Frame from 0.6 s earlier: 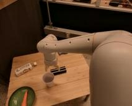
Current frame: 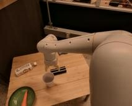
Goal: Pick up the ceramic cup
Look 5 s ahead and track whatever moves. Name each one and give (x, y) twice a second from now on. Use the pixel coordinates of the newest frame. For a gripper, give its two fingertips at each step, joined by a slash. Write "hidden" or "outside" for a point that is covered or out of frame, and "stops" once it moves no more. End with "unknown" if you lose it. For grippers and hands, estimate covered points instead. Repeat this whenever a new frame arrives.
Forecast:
robot's right gripper: (47, 69)/(59, 68) (47, 69)/(59, 68) (47, 70)/(59, 68) (47, 70)/(59, 68) (47, 70)/(59, 69) (47, 70)/(59, 69) (47, 69)/(61, 68) (49, 70)/(62, 70) (49, 71)/(62, 71) (50, 72)/(62, 72) (49, 73)/(62, 73)

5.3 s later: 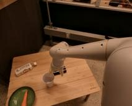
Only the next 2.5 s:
robot's right gripper: (50, 74)/(62, 74) (49, 75)/(62, 75) (50, 75)/(62, 75) (50, 77)/(61, 76) (54, 77)/(56, 77) (53, 73)/(54, 73)

